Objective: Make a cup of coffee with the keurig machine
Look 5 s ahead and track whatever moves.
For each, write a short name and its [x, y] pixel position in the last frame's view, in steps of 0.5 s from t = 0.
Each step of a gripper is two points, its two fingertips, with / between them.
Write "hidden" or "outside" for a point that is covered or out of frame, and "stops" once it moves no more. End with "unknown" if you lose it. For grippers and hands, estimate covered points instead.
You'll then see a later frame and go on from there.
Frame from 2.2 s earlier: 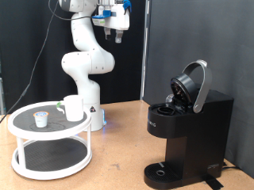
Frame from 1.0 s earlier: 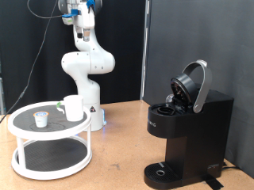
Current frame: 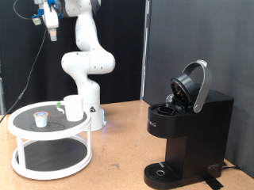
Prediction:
gripper: [52, 39]/[53, 41] [47, 39]/[49, 41] [43, 44]/[48, 47] [37, 61]/[40, 65] [37, 68]/[40, 73] [38, 83]/[40, 88] [37, 95]/[38, 101] [38, 103]/[39, 110] [40, 110]/[41, 117] [41, 113]/[42, 120] [42, 114]/[43, 120]

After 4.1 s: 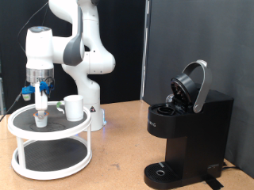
white coffee pod with orange rim: [41, 119] [41, 119] [41, 119] [41, 117] [39, 109] [42, 105] [53, 91] [63, 78] [77, 69] [96, 61] [117, 51]
gripper: [40, 111]/[41, 118] [41, 113]/[42, 120] [42, 115]/[42, 119] [42, 113]/[43, 117] [40, 103]/[40, 106] [42, 101]/[43, 104] [51, 88]/[50, 90] [63, 73]/[63, 73] [71, 68]/[72, 68] [93, 58]/[94, 57] [115, 48]/[117, 46]

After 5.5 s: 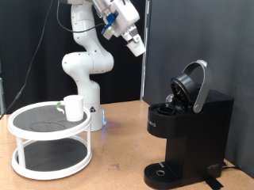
white coffee pod with orange rim: [137, 47] [145, 47] [151, 49] [152, 55] [157, 69] [161, 81] [162, 91] [163, 98] [163, 102] [165, 106] [166, 107]
gripper: [134, 44]/[137, 42] [142, 44]/[146, 42] [148, 46]/[152, 44] [148, 51]/[153, 51] [154, 64]/[159, 64] [158, 77]/[163, 78] [159, 86]/[164, 88] [159, 93]/[165, 95] [160, 98]/[166, 101] [160, 100]/[166, 103] [158, 101]/[168, 106]

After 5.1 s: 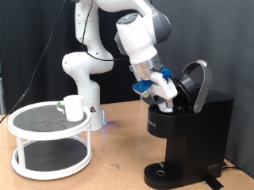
gripper: [158, 101]/[169, 106] [158, 92]/[170, 97] [156, 91]/[168, 96] [157, 94]/[168, 100] [160, 93]/[171, 97] [157, 86]/[167, 89] [158, 74]/[167, 74] [155, 53]/[162, 49] [153, 47]/[160, 43] [173, 42]/[183, 37] [191, 43]/[203, 39]

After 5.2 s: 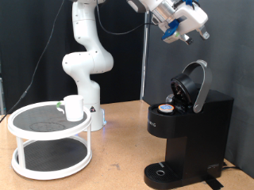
black Keurig lid with silver handle: [191, 86] [191, 86] [191, 86] [191, 86] [191, 86] [191, 86] [190, 86] [189, 86] [183, 88] [178, 93] [175, 99]
gripper: [192, 43]/[204, 39] [201, 40]/[213, 38] [207, 45]/[222, 43] [209, 51]/[223, 50] [211, 55]/[217, 55] [209, 60]/[209, 60] [206, 62]/[206, 62] [201, 62]/[201, 62] [188, 62]/[188, 62] [169, 71]/[169, 71] [156, 83]/[156, 83]

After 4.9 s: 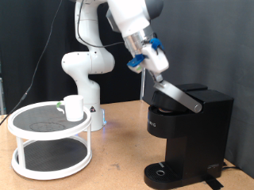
black Keurig lid with silver handle: [175, 98] [174, 103] [173, 104] [174, 101] [174, 99] [174, 99] [173, 103] stops
gripper: [159, 80]/[159, 80] [150, 98]/[150, 98] [147, 112]/[147, 112] [152, 99]/[152, 99] [151, 78]/[151, 78] [150, 80]/[150, 80] [154, 94]/[154, 94] [153, 99]/[153, 99] [152, 103]/[152, 103] [156, 95]/[156, 95] [155, 88]/[155, 88]

